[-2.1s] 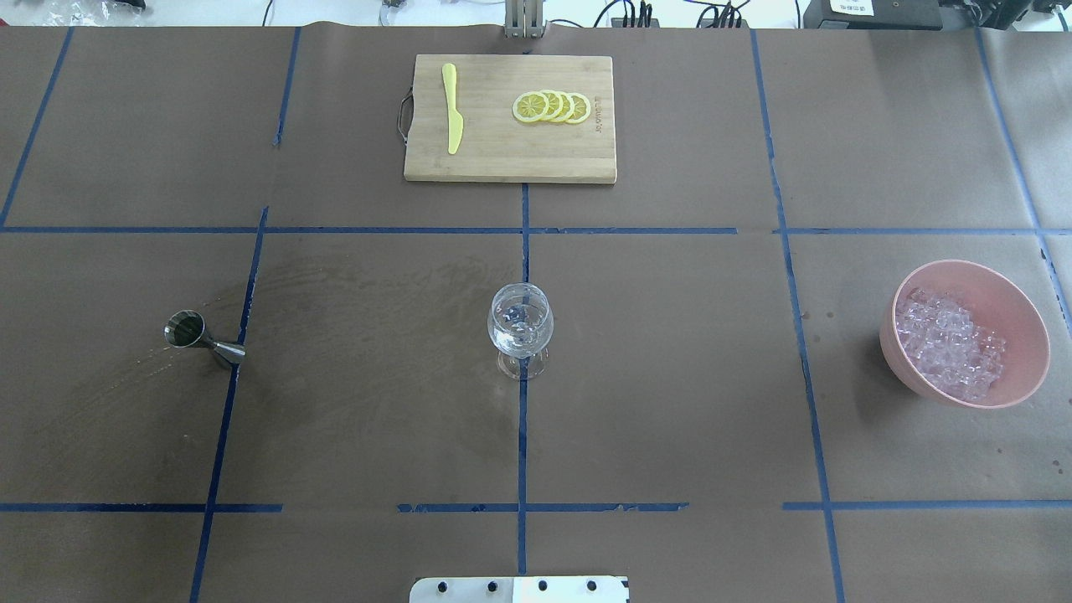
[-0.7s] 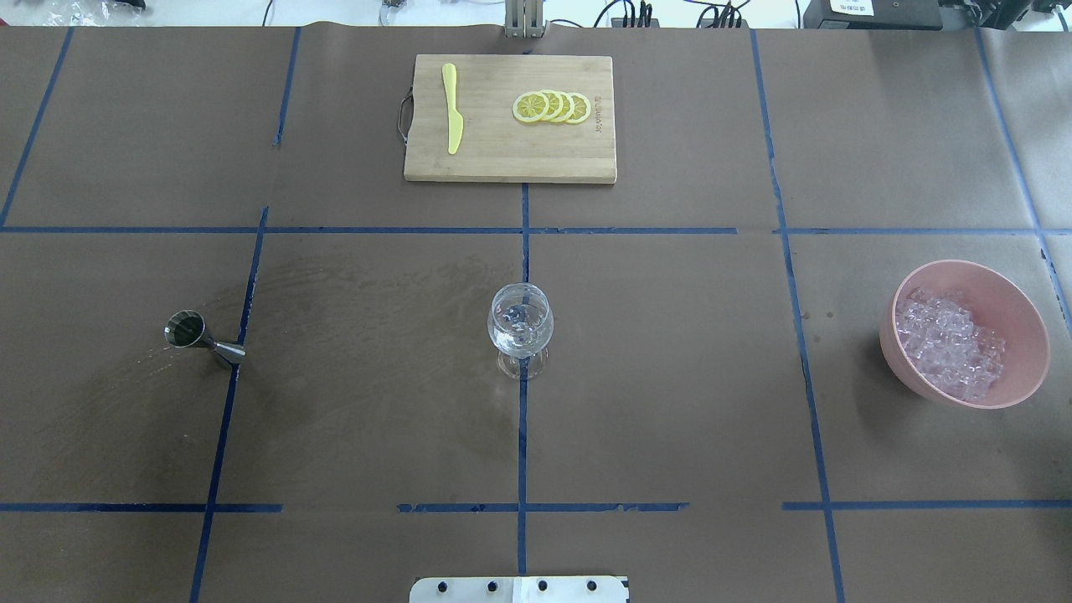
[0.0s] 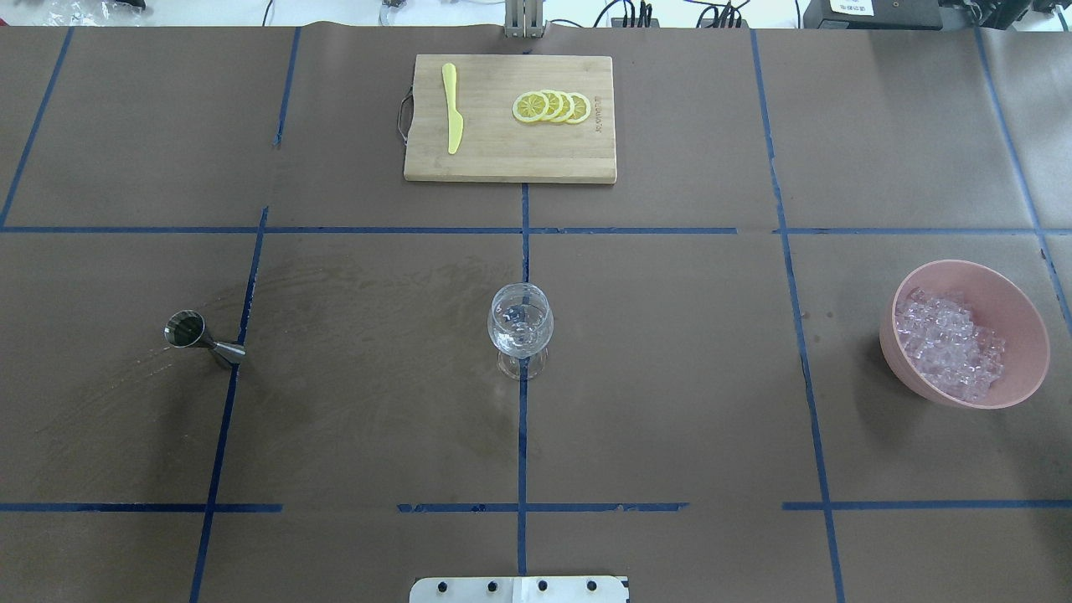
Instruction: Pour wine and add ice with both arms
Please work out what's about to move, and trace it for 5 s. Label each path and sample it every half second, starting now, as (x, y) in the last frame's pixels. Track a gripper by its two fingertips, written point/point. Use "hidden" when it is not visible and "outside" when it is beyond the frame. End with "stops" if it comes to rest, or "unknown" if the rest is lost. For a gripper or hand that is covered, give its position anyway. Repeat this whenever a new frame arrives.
robot's left gripper: outside outside (33, 187)/(90, 214) (87, 227)/(153, 249) (123, 282)/(191, 301) (151, 313)/(217, 329) (173, 328)/(235, 342) (185, 336)/(242, 348) (209, 337)/(230, 341) stops

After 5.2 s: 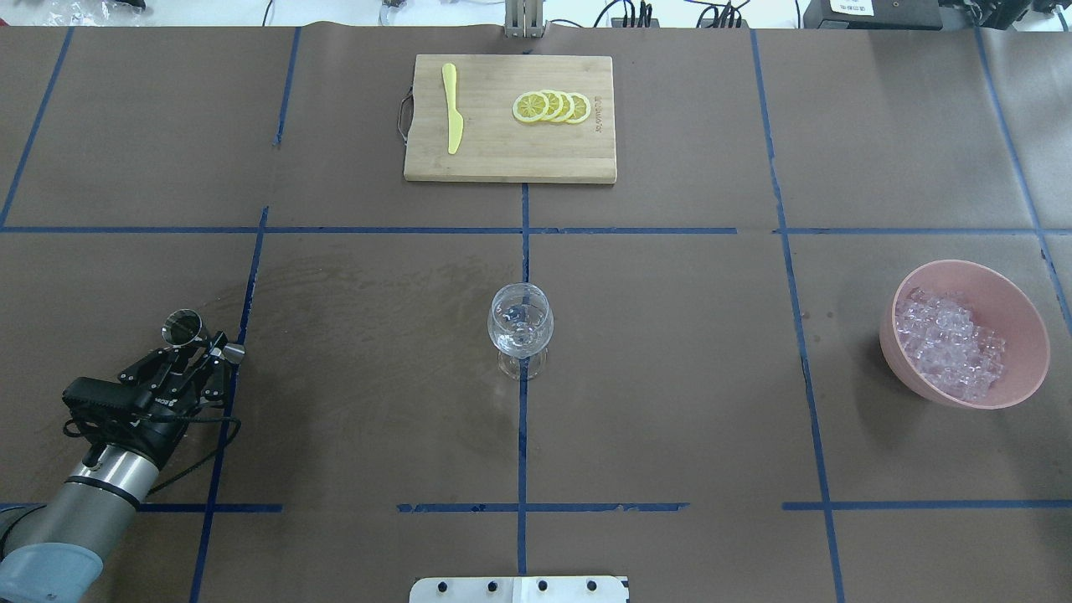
steel double jigger: (203, 338) (199, 331) (202, 318) (215, 306) (244, 299) (298, 293) (364, 289) (414, 288) (448, 292) (462, 293) (455, 288)
robot's left gripper: (202, 333)/(222, 337) (203, 330)/(217, 332) (207, 316)/(221, 319) (230, 296)/(246, 302) (250, 291)/(267, 299) (306, 285)/(323, 294) (379, 288)/(395, 295) (409, 287)/(425, 295) (435, 286)/(450, 294) (447, 280)/(460, 290) (443, 272)/(453, 282)

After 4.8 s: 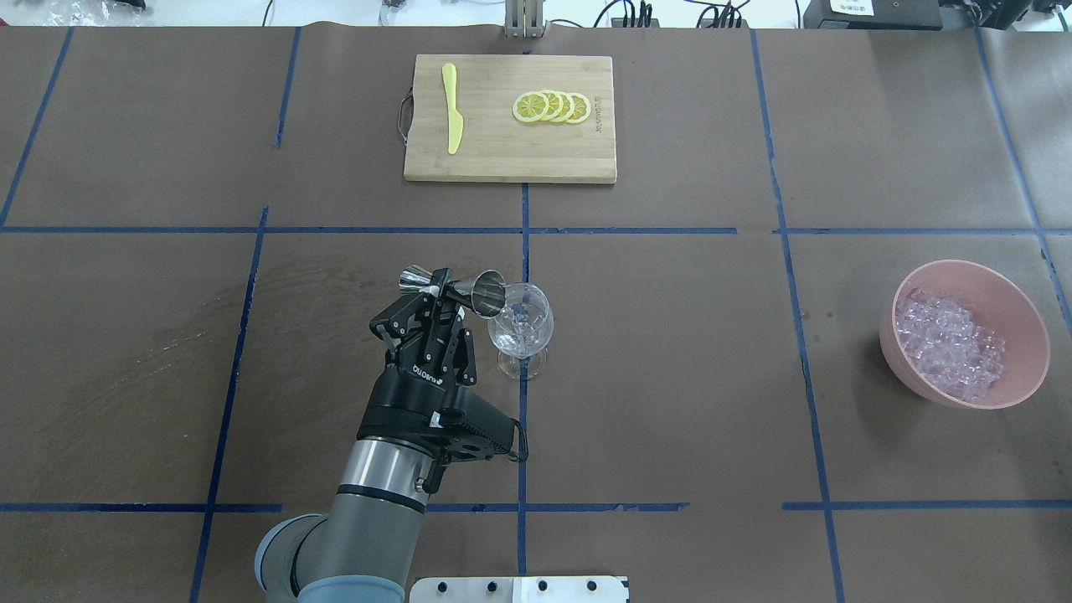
steel double jigger: (459, 290) (449, 285) (446, 280) (446, 275) (446, 267) (443, 258) (437, 250) (398, 257) (343, 272) (297, 312) (252, 352)
robot's left gripper: (445, 275)/(456, 285) (439, 269)/(448, 279) (436, 264)/(442, 274) (442, 258)/(445, 268) (442, 251)/(441, 260) (445, 240)/(441, 249) (431, 231)/(433, 241) (412, 230)/(419, 241) (335, 251)/(344, 261) (241, 273)/(253, 282) (220, 308)/(234, 317)

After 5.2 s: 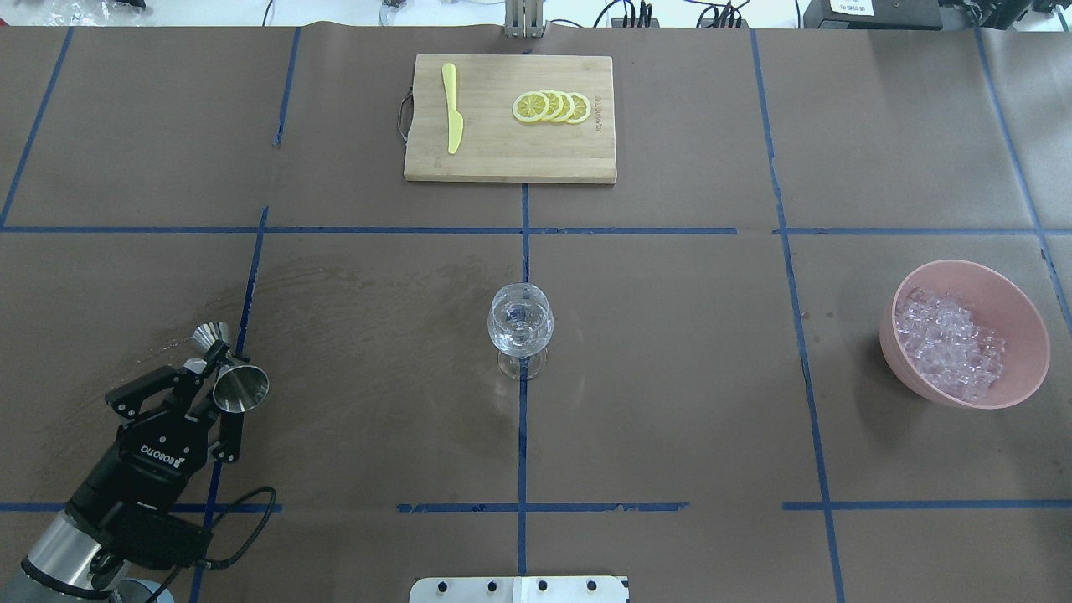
steel double jigger: (231, 370) (224, 408) (194, 398) (181, 392) (203, 362) (223, 304) (185, 221) (147, 106) (126, 79) (105, 53) (86, 58)
robot's left gripper: (228, 347)/(244, 357) (241, 392)/(257, 403) (210, 383)/(228, 391) (197, 378)/(215, 384) (207, 354)/(228, 358) (230, 293)/(252, 297) (188, 215)/(213, 219) (143, 71)/(172, 80) outside (121, 8)/(138, 29) (106, 82)/(118, 98)

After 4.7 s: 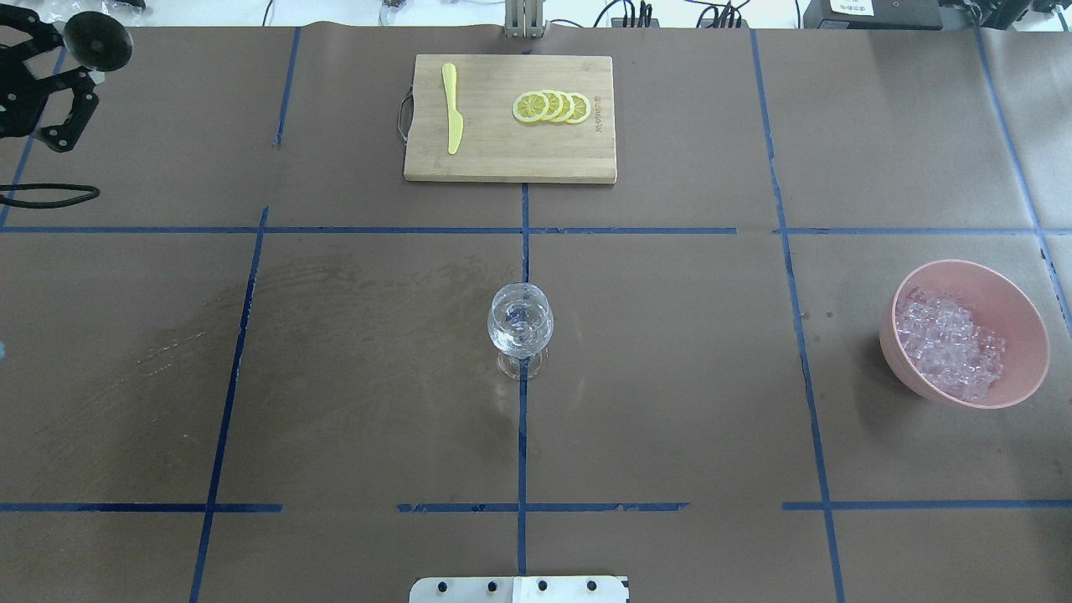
steel double jigger: (97, 44) (80, 66) (63, 88) (76, 125) (115, 176) (153, 226) (176, 261) (192, 286) (199, 300) (199, 306) (197, 310)
robot's left gripper: (110, 36)/(124, 57) (107, 95)/(118, 107) (76, 84)/(88, 92) (92, 140)/(104, 147) (130, 191)/(142, 198) (168, 229)/(180, 235) (189, 264)/(200, 270) (204, 289)/(215, 295) (210, 301)/(222, 307) stops

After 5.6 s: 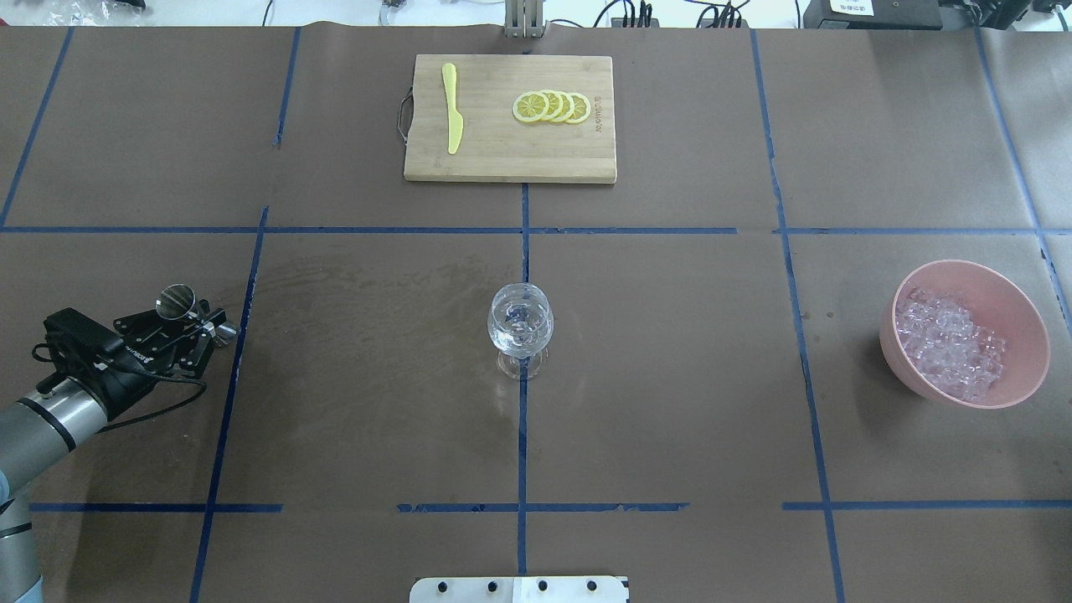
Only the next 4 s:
robot's left gripper: (209, 307)/(223, 315) (200, 303)/(224, 316) (173, 295)/(222, 323) (161, 274)/(212, 304) (126, 223)/(182, 257) outside/(52, 184) outside outside outside

